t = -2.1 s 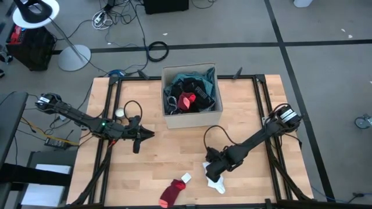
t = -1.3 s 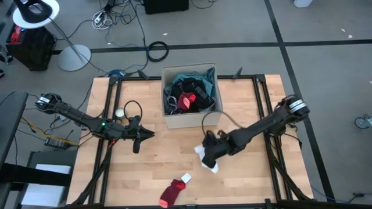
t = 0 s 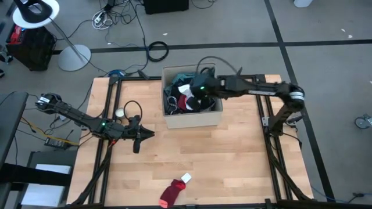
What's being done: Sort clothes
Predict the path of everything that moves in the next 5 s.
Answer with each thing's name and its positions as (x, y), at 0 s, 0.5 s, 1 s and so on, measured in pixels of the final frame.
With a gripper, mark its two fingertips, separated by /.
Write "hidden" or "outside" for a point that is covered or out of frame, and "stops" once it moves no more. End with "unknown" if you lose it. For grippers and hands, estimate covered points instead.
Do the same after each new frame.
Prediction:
robot's left gripper: (154, 133)/(155, 135) (155, 133)/(155, 135) (155, 133)/(155, 135) (155, 134)/(155, 136) (157, 144)/(156, 146) (166, 160)/(165, 163) (176, 166)/(175, 169) (179, 158)/(178, 166) (173, 165)/(173, 173) (176, 180)/(175, 187) (179, 180)/(178, 184)
robot's right gripper: (191, 91)/(192, 90) (186, 101)/(191, 97) (190, 91)/(194, 87) (198, 119)/(201, 113) (212, 138)/(216, 132) (222, 148)/(227, 143) (225, 152)/(230, 147) (226, 154)/(230, 149) stops

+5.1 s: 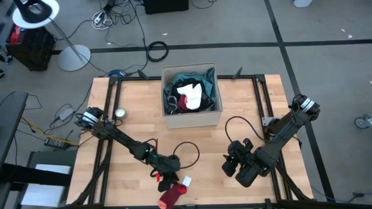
maroon and pink sock: (173, 194) (173, 194) (173, 194) (173, 194) (174, 193) (177, 172) (188, 124) (191, 85) (188, 78) (188, 81) (187, 81)
robot's left gripper: (179, 180)/(178, 184) (175, 175)/(175, 178) (176, 177)/(176, 182) (178, 174)/(179, 180) (177, 179)/(178, 186) (179, 169)/(179, 169) (189, 128)/(189, 128) (191, 71)/(192, 72) (186, 63)/(187, 65) (184, 69)/(186, 73) (173, 95)/(174, 100)
robot's right gripper: (224, 156)/(228, 151) (223, 164)/(227, 159) (222, 171)/(225, 166) (223, 168)/(226, 163) (223, 169)/(226, 163) (223, 169)/(226, 164) (223, 168)/(226, 163) (223, 166)/(226, 161) (223, 165)/(226, 160) (223, 168)/(226, 162) (228, 174)/(229, 167)

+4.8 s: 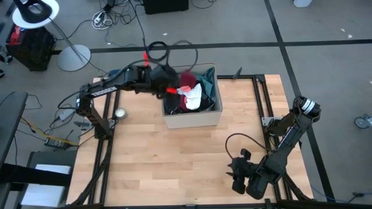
robot's left gripper: (176, 84)/(178, 88) (175, 116)/(175, 122) (159, 113)/(160, 119) (144, 116)/(144, 121) (143, 119)/(143, 123) (140, 121)/(140, 125) (142, 121)/(142, 125) (145, 122)/(145, 127) (146, 121)/(146, 126) stops
robot's right gripper: (227, 173)/(229, 166) (227, 173)/(229, 166) (219, 171)/(221, 164) (216, 146)/(217, 138) (219, 132)/(219, 125) (225, 127)/(225, 121) (227, 128)/(226, 123) stops

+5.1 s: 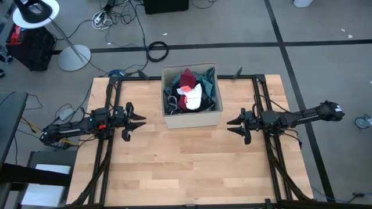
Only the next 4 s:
robot's right gripper: (227, 129)/(227, 124) (227, 127)/(227, 121) (231, 124)/(231, 118) stops

